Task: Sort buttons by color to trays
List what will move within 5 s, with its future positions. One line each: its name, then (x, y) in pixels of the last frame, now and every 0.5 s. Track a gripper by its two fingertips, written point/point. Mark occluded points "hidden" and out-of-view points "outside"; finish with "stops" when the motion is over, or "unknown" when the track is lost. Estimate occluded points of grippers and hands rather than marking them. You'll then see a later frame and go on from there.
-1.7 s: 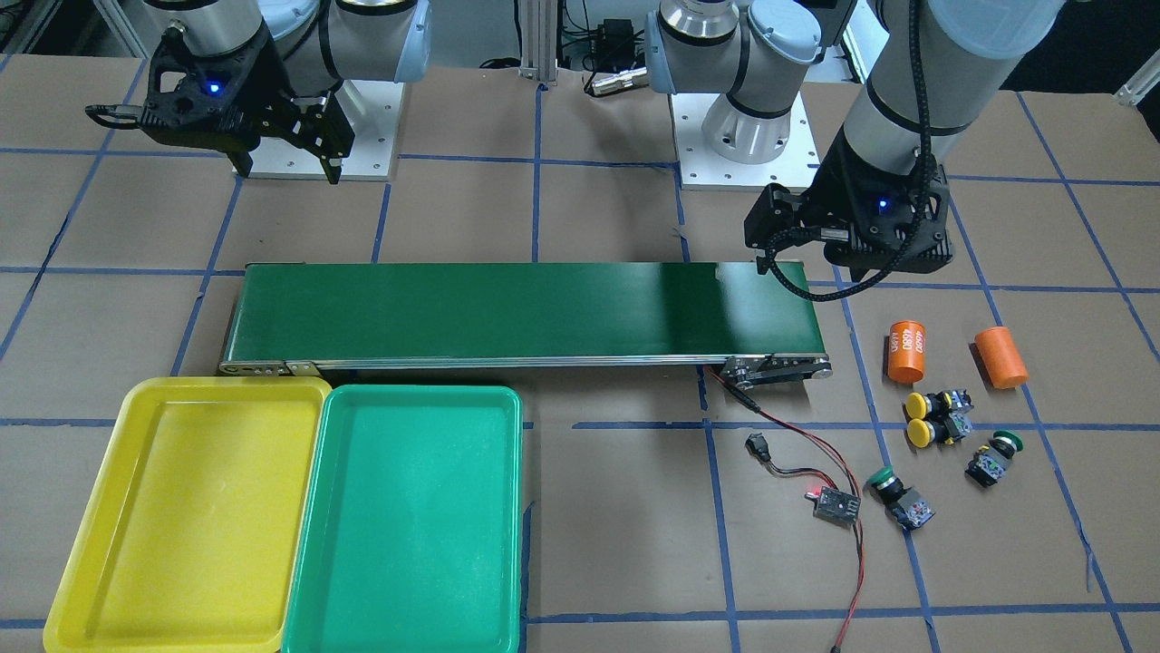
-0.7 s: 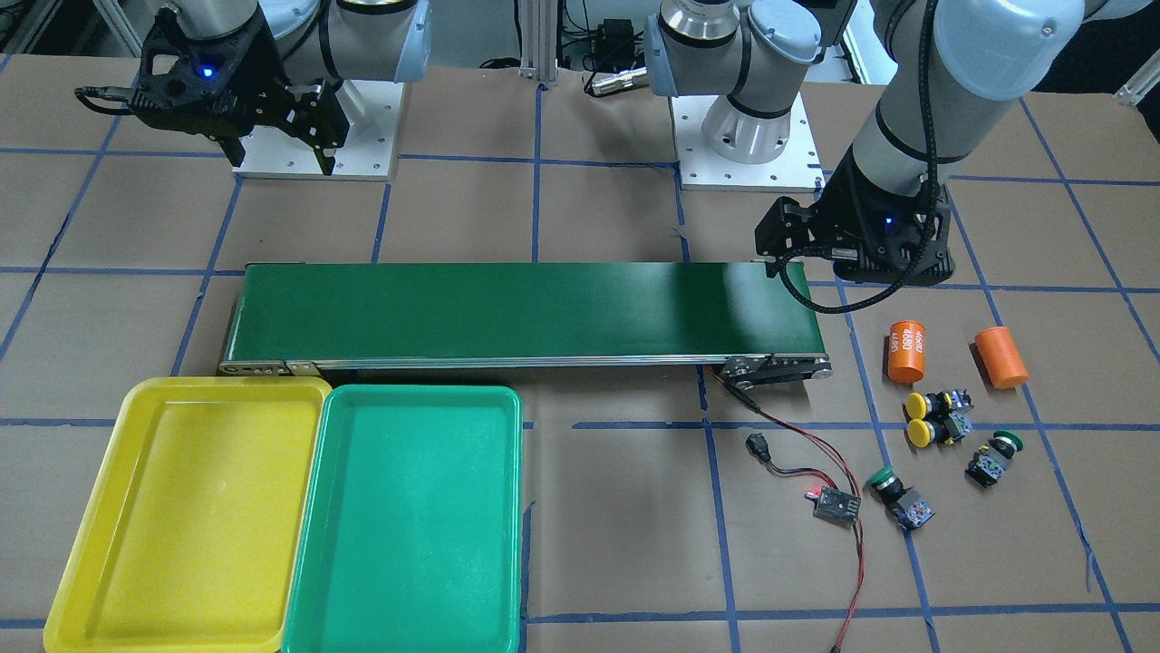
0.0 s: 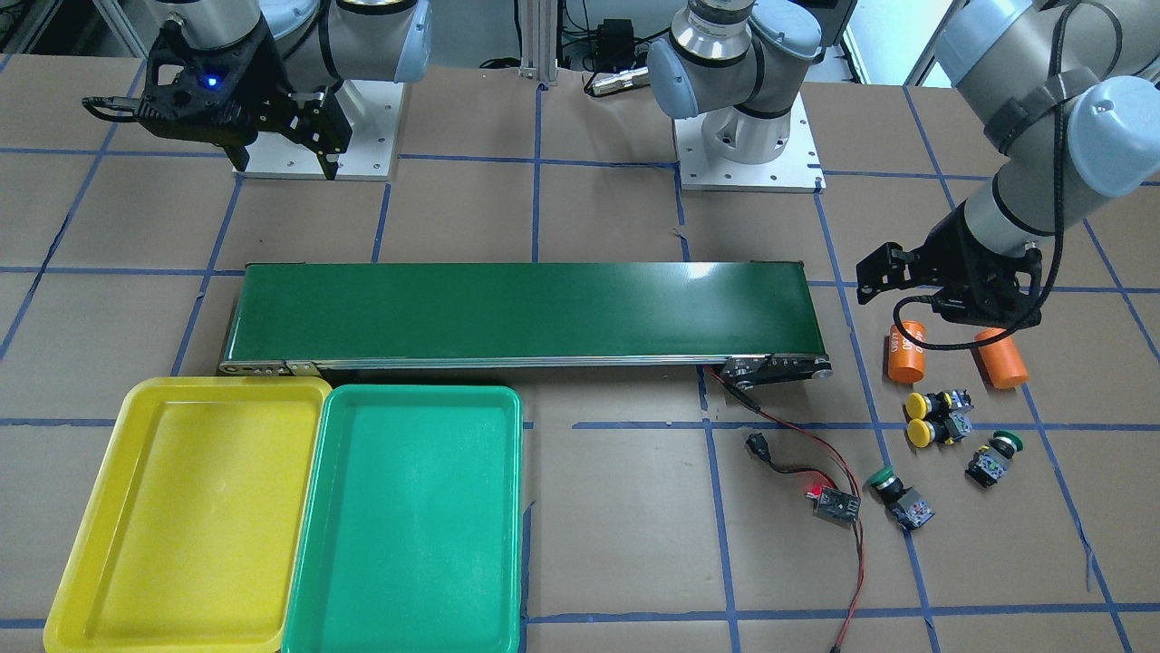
orange cylinder with white lettering: (904, 350) (904, 350) (904, 350) (899, 348) (849, 327) (799, 308) (750, 300) (733, 300) (718, 301) (704, 301) (690, 300)
robot's left gripper: (930, 309)/(863, 300) (968, 345)/(907, 333) (934, 355)/(878, 340) (912, 360)/(881, 349) (921, 353)/(887, 338) (815, 318)/(792, 292) (764, 316)/(750, 287) (765, 328)/(741, 276) (878, 374)/(827, 316) (952, 470)/(879, 437) (960, 517)/(895, 523)

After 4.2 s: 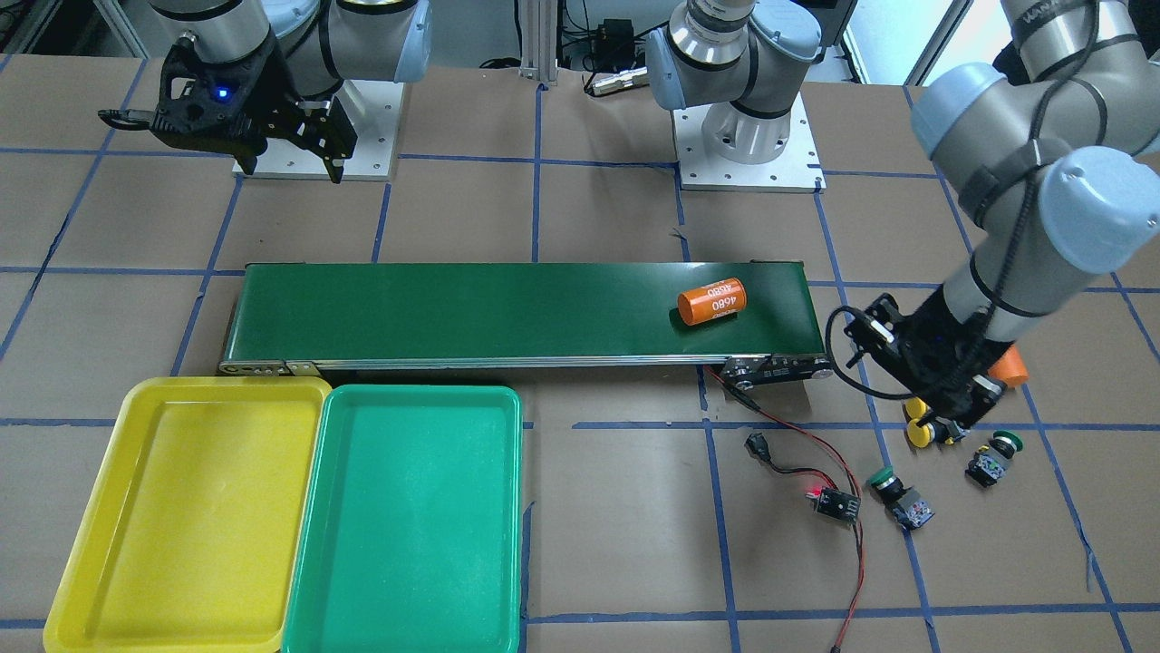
orange cylinder with white lettering: (712, 301) (699, 300) (685, 300) (671, 299) (657, 298) (644, 298) (632, 299) (618, 299) (605, 299) (592, 299) (580, 299)
green push button: (901, 499) (901, 499) (901, 499) (900, 498) (877, 475) (810, 391) (743, 307) (724, 304) (709, 307) (696, 308) (683, 308)
robot's left gripper: (913, 415)/(851, 362) (963, 497)/(889, 479) (949, 516)/(890, 532) (923, 512)/(873, 526) (909, 511)/(884, 518) (845, 430)/(817, 429) (756, 328)/(728, 327) (762, 324)/(714, 321) (895, 362)/(830, 358) (1005, 428)/(939, 411) (1045, 476)/(979, 452)

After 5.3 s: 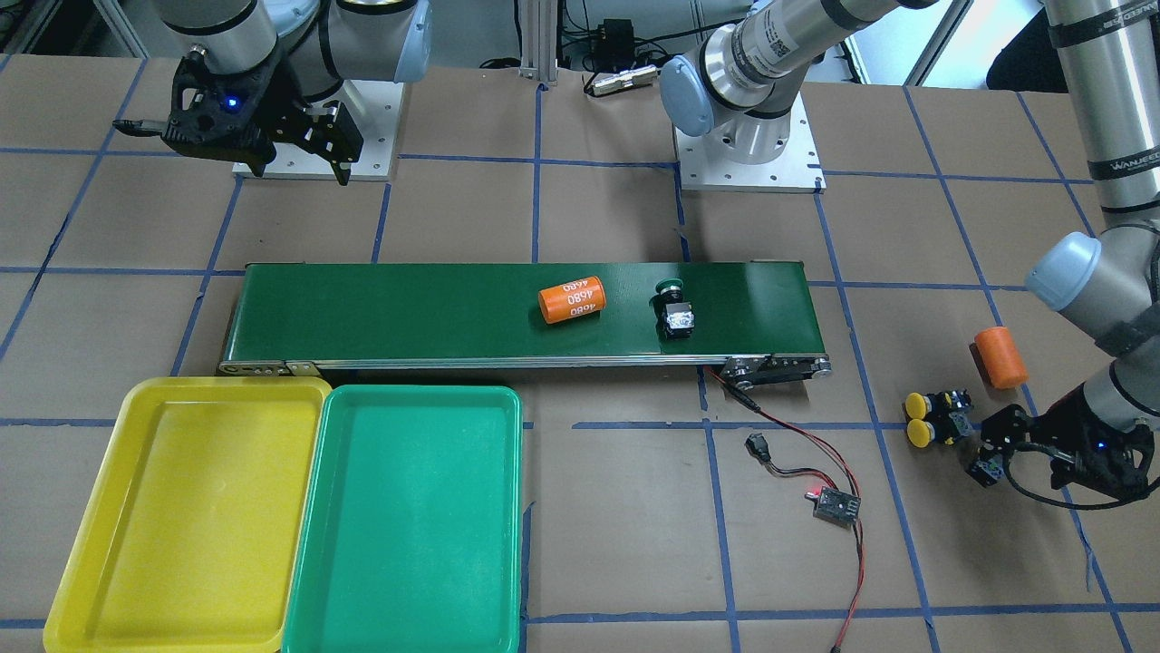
orange cylinder with white lettering: (571, 299) (559, 299) (548, 299) (535, 299) (523, 299) (510, 299) (498, 300) (485, 301) (472, 301) (460, 301) (447, 301)
green push button: (674, 308) (662, 308) (649, 308) (638, 308) (626, 308) (613, 308) (602, 308) (590, 308) (578, 308) (565, 308) (552, 308)
green push button: (993, 459) (1007, 454) (1017, 450) (1017, 450) (1017, 447) (1010, 437) (904, 390) (798, 343) (707, 305) (685, 307) (674, 307)
robot's left gripper: (1046, 484)/(980, 458) (1035, 471)/(983, 451) (1023, 461)/(991, 448) (1034, 463)/(983, 443) (1028, 461)/(983, 444) (1014, 446)/(985, 436) (854, 377)/(823, 376) (750, 319)/(723, 326) (724, 304)/(693, 313) (835, 339)/(771, 349) (969, 392)/(905, 377)
robot's right gripper: (342, 180)/(265, 172) (340, 180)/(263, 171) (343, 181)/(266, 173) (343, 182)/(266, 174) (343, 182)/(266, 174) (343, 182)/(267, 174) (344, 182)/(267, 173) (344, 182)/(267, 174) (343, 182)/(267, 173) (341, 188)/(263, 179) (349, 228)/(272, 221)

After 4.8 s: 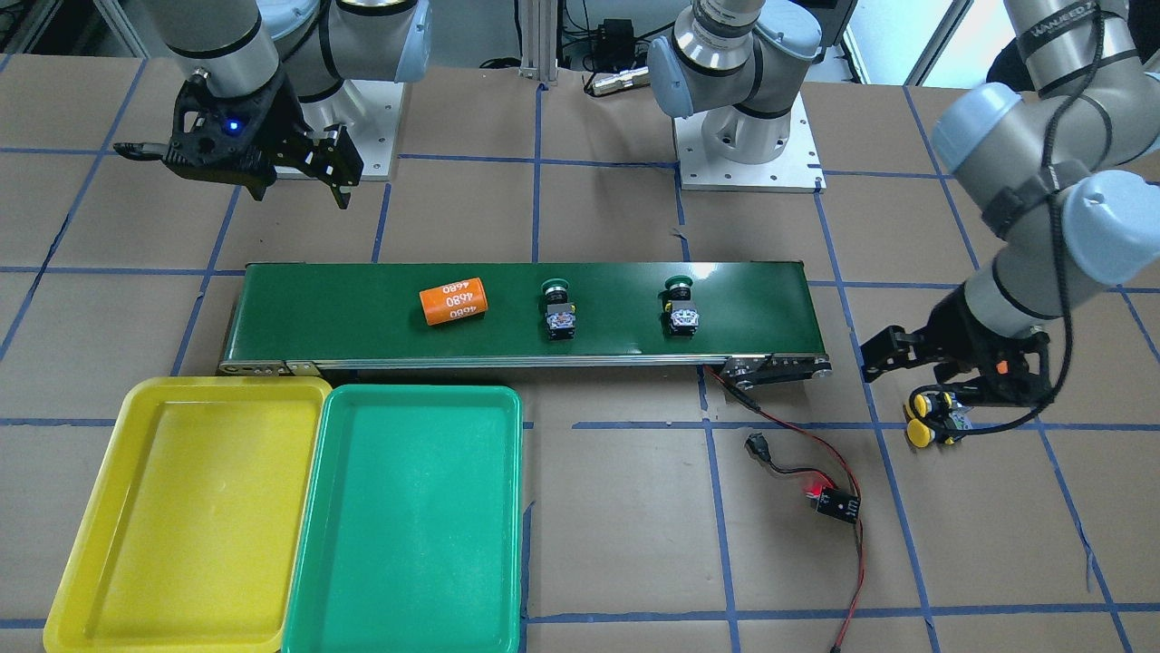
orange cylinder with white lettering: (453, 301) (440, 301) (427, 301) (413, 302) (399, 303) (387, 303) (373, 303) (358, 303) (343, 303) hidden hidden
plain orange cylinder: (1000, 355) (1000, 355) (1000, 355) (1000, 355) (1000, 355) (996, 354) (959, 348) (891, 337) (823, 325) (782, 316) (756, 307)
green push button: (558, 308) (545, 308) (532, 308) (519, 308) (508, 308) (496, 310) (478, 316) (454, 326) (431, 337) (419, 388) (413, 465)
green push button: (680, 307) (667, 307) (655, 307) (642, 307) (630, 307) (617, 307) (604, 307) (592, 307) (579, 307) (567, 307) (556, 307)
robot's left gripper: (926, 376)/(861, 375) (974, 394)/(915, 360) (997, 410)/(947, 361) (1066, 369)/(1002, 351) (1039, 371)/(986, 375) (1012, 369)/(970, 373) (1015, 357)/(987, 356) (978, 351)/(945, 336) (846, 340)/(823, 313) (775, 331)/(762, 302) (752, 324)/(740, 288)
robot's right gripper: (343, 204)/(265, 196) (370, 239)/(294, 233) (441, 261)/(368, 253) (493, 278)/(423, 269) (508, 288)/(440, 279) (524, 302)/(459, 295) (521, 312)/(457, 303) (503, 317)/(454, 309) (470, 323)/(442, 317) (424, 405)/(393, 397) (424, 503)/(394, 496)

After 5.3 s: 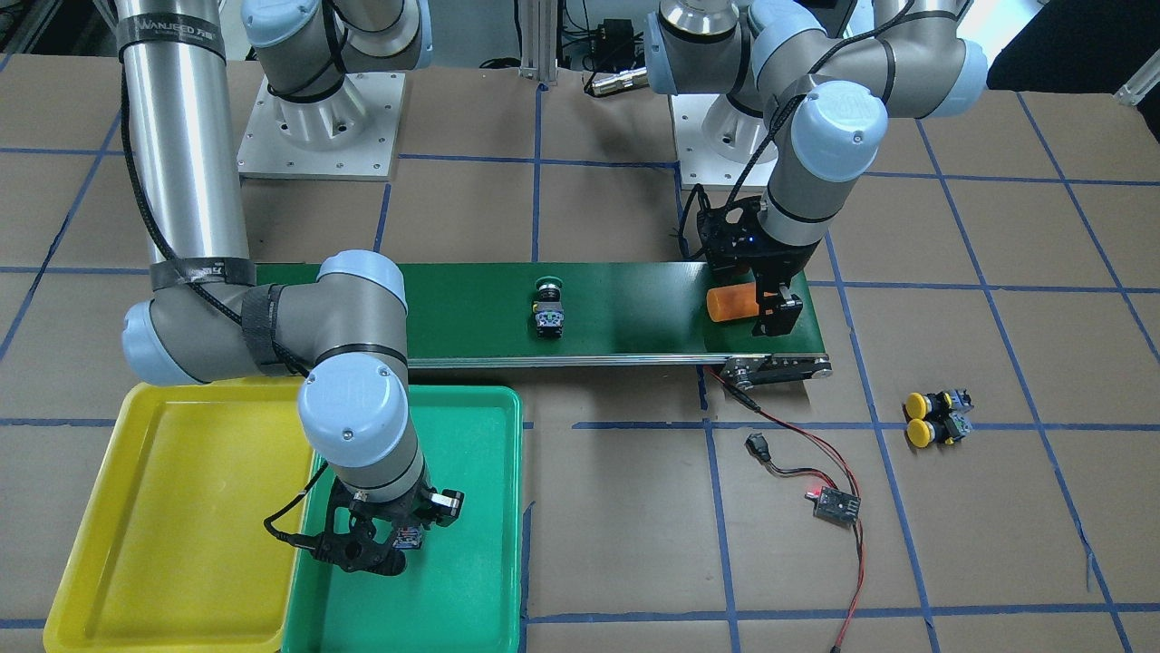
orange cylinder with white lettering: hidden hidden (281, 305) (269, 303) (255, 301) (238, 303) (204, 327) (171, 352) (163, 357) stops
plain orange cylinder: (738, 301) (724, 291) (713, 296) (700, 297) (687, 298) (673, 298) (661, 298) (648, 299) (635, 299) (621, 299) (608, 299)
green push button: (547, 307) (535, 307) (520, 307) (507, 307) (493, 307) (479, 309) (466, 312) (453, 315) (432, 323) (399, 346) (368, 445)
yellow push button: (937, 403) (937, 403) (937, 403) (937, 403) (937, 403) (936, 400) (926, 364) (916, 327) (828, 308) (742, 294) (720, 294)
robot's left gripper: (758, 332)/(739, 277) (845, 371)/(804, 315) (967, 400)/(910, 351) (993, 415)/(939, 372) (984, 421)/(934, 377) (963, 416)/(926, 382) (953, 393)/(936, 378) (933, 319)/(913, 306) (814, 279)/(792, 275) (742, 266)/(722, 267) (744, 272)/(707, 272)
robot's right gripper: (425, 519)/(392, 512) (426, 519)/(354, 503) (410, 422)/(332, 405) (410, 302)/(336, 286) (454, 282)/(384, 271) (490, 295)/(424, 286) (494, 315)/(430, 306) (481, 320)/(432, 312) (455, 321)/(426, 316) (416, 364)/(384, 357) (361, 472)/(326, 467)

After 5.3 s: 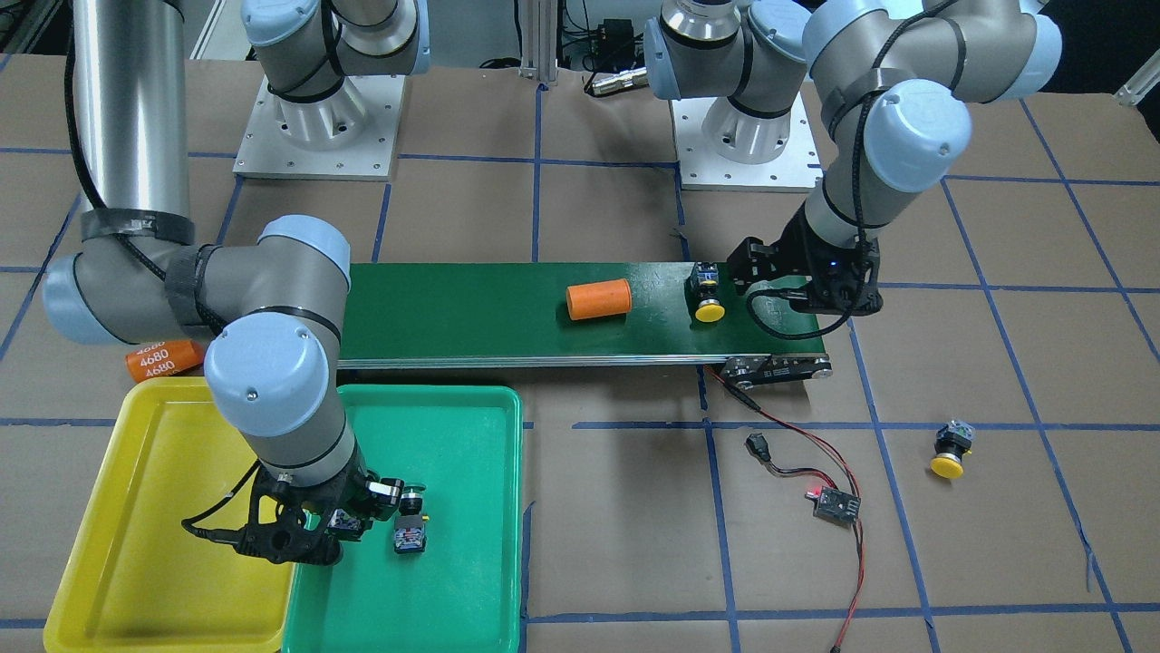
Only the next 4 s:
plain orange cylinder: (598, 299) (585, 299) (572, 299) (558, 299) (544, 299) (530, 299) (516, 299) (503, 300) (491, 301)
green push button: (346, 513) (375, 526) stops
yellow push button: (705, 294) (693, 294) (680, 294) (667, 294) (654, 294) (640, 294) (627, 294) (614, 294) (601, 294)
yellow push button: (950, 450) (950, 450) (950, 450) (948, 445) (946, 438) (904, 404) (795, 324) (740, 298) (715, 301)
robot's left gripper: (807, 294)/(742, 290) (929, 367)/(860, 363) (999, 452)/(932, 441) (980, 455)/(919, 436) (964, 448)/(925, 435) (929, 401)/(901, 393) (802, 310)/(774, 307) (744, 279)/(717, 281) (742, 291)/(705, 295)
robot's right gripper: (367, 518)/(333, 513) (391, 528)/(318, 519) (379, 529)/(304, 518) (348, 459)/(266, 445) (348, 308)/(261, 295) (351, 252)/(265, 241) stops

